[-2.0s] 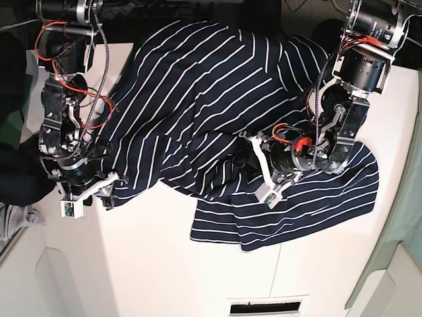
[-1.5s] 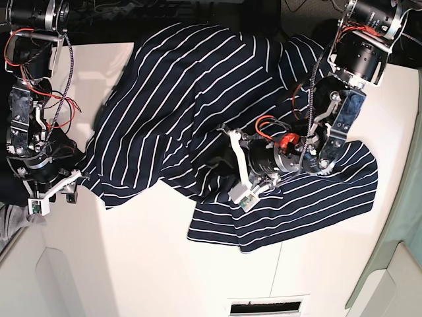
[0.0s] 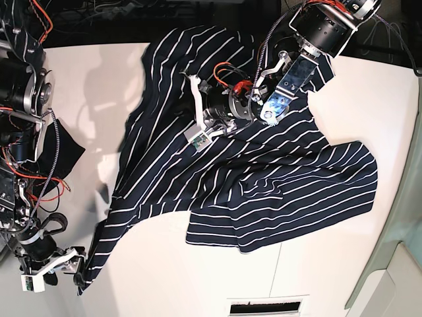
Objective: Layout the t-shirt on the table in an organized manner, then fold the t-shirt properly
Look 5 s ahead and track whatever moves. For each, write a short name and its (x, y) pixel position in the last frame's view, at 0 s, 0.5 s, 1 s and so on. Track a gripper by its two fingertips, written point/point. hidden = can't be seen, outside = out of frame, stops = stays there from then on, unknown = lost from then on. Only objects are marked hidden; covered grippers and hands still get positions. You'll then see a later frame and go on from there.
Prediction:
navy striped t-shirt: (232, 149) (233, 147) (232, 146) (230, 143) (217, 141) (201, 141) (201, 141) (201, 144) (200, 149) stops
robot's left gripper: (175, 103)/(174, 103) (170, 101)/(169, 100) (162, 99)/(162, 98) (158, 112)/(157, 110) (204, 173)/(199, 168) (262, 203)/(256, 200) (334, 202)/(329, 199) (331, 182)/(330, 181) (370, 181)/(369, 180) (353, 208)/(352, 208) (306, 180)/(306, 180)
robot's right gripper: (83, 292)/(58, 290) (96, 219)/(77, 211) (127, 185)/(108, 177) (138, 181)/(135, 180) (90, 222)/(85, 221) (102, 180)/(83, 174) (144, 143)/(126, 140) (170, 128)/(170, 128) (144, 126)/(144, 126) (149, 142)/(149, 142) (161, 121)/(161, 122)

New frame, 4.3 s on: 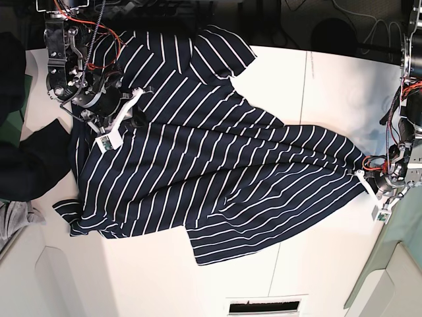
navy striped t-shirt: (198, 149) (198, 149) (198, 149) (201, 147) (206, 147) (206, 147) (207, 147) (215, 145) (226, 137) stops
robot's left gripper: (362, 192)/(361, 192) (319, 194)/(318, 194) (290, 180)/(289, 180) (297, 200)/(296, 200) (313, 211)/(313, 211) (271, 240)/(270, 240) (236, 217)/(236, 217) (257, 202)/(257, 202) (311, 207)/(311, 206) (291, 238)/(291, 238) (286, 222)/(280, 220)
robot's right gripper: (144, 129)/(143, 130) (160, 142)/(160, 143) (159, 93)/(158, 93) (157, 69)/(156, 70) (149, 71)/(149, 71) (142, 112)/(142, 112) (168, 126)/(168, 126) (178, 107)/(177, 107) (173, 102)/(173, 102) (134, 150)/(134, 150) (105, 196)/(92, 193)

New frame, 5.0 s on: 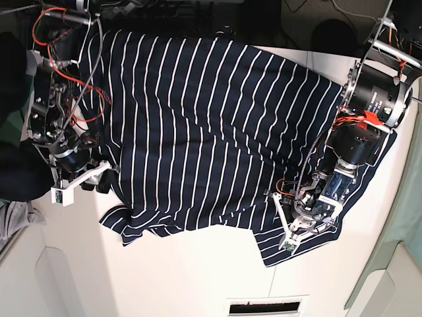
navy striped t-shirt: (224, 136) (224, 136) (224, 136) (220, 136) (218, 136) (217, 136) stops
robot's left gripper: (286, 222)/(280, 220) (282, 242)/(269, 236) (289, 232)/(287, 231) (299, 219)/(299, 219) (320, 229)/(319, 229) (295, 246)/(289, 244) (279, 215)/(278, 215) (294, 213)/(294, 213) (307, 232)/(306, 232) (293, 214)/(293, 213) (301, 225)/(300, 224)
robot's right gripper: (105, 196)/(92, 193) (117, 190)/(112, 189) (99, 211)/(98, 211) (86, 193)/(85, 193) (71, 186)/(69, 186) (78, 183)/(68, 180) (150, 176)/(148, 176) (151, 154)/(150, 154) (135, 150)/(135, 150) (118, 174)/(117, 174) (107, 167)/(106, 167)

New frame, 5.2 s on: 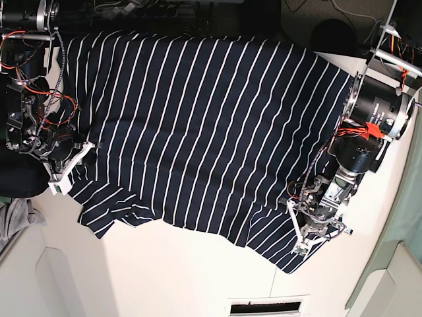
navy striped t-shirt: (214, 139) (208, 140) (208, 140) (208, 140) (208, 148) (208, 153) (208, 153) (212, 157) (229, 164) (233, 164) (233, 164)
plain dark garment: (30, 163) (28, 162) (28, 162) (28, 162) (30, 166) (33, 170) (33, 168) (33, 167) (42, 174) stops
robot's left gripper: (303, 231)/(303, 231) (319, 226)/(318, 226) (318, 214)/(317, 214) (305, 183)/(305, 183) (317, 177)/(316, 177) (323, 200)/(323, 199) (316, 172)/(315, 171) (323, 159)/(323, 159) (350, 170)/(349, 170) (360, 175)/(359, 175) (378, 177)/(372, 176)
robot's right gripper: (94, 162)/(94, 162) (74, 161)/(73, 161) (75, 160)/(75, 160) (98, 122)/(97, 122) (102, 165)/(101, 165) (118, 191)/(118, 191) (111, 135)/(110, 135) (108, 142)/(108, 142) (144, 184)/(144, 184) (145, 194)/(145, 194) (94, 152)/(94, 153)

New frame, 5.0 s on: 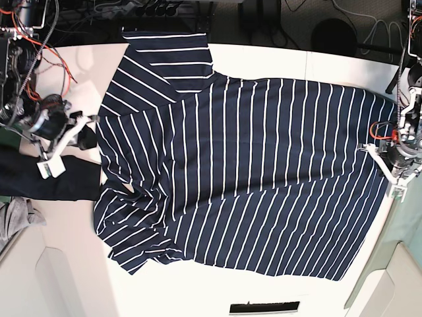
navy striped t-shirt: (233, 164) (233, 164) (233, 164) (233, 164) (233, 164) (233, 164) (233, 164) (233, 161) (234, 155) (237, 153) (235, 174)
robot's left gripper: (378, 177)/(372, 176) (405, 142)/(393, 142) (411, 137)/(399, 138) (413, 132)/(401, 133) (414, 134)/(402, 134) (404, 124)/(391, 125) (388, 125)/(384, 125) (396, 133)/(395, 133) (412, 123)/(411, 123) outside (403, 146)/(403, 146)
robot's right gripper: (94, 152)/(94, 153) (87, 90)/(78, 90) (110, 87)/(94, 88) (147, 82)/(129, 83) (153, 81)/(135, 82) (153, 80)/(135, 81) (160, 74)/(143, 76) (144, 72)/(143, 72) (128, 61)/(127, 61) (129, 57)/(128, 57) (119, 123)/(119, 123)

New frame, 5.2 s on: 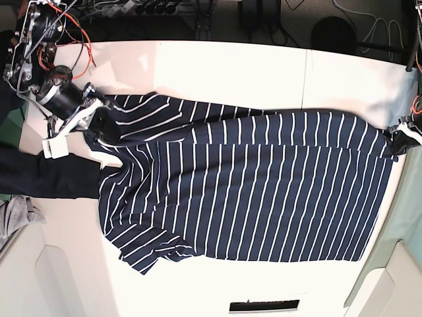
navy striped t-shirt: (234, 184) (234, 187) (234, 187) (234, 187) (234, 187) (234, 187) (229, 179) (224, 172) (221, 167) stops
robot's left gripper: (393, 158)/(392, 158) (399, 169)/(393, 171) (393, 162)/(387, 163) (386, 157)/(377, 161) (401, 151)/(392, 157) (394, 150)/(385, 158) (379, 159)/(379, 159) (387, 148)/(387, 148) (386, 149)/(385, 150) (393, 163)/(393, 163) (387, 160)/(387, 160)
robot's right gripper: (115, 145)/(115, 145) (117, 162)/(104, 161) (63, 147)/(53, 140) (93, 132)/(81, 122) (115, 141)/(102, 132) (117, 140)/(104, 131) (115, 129)/(114, 128) (104, 92)/(103, 92) (90, 100)/(81, 98) (47, 160)/(47, 160) (77, 172)/(77, 172)

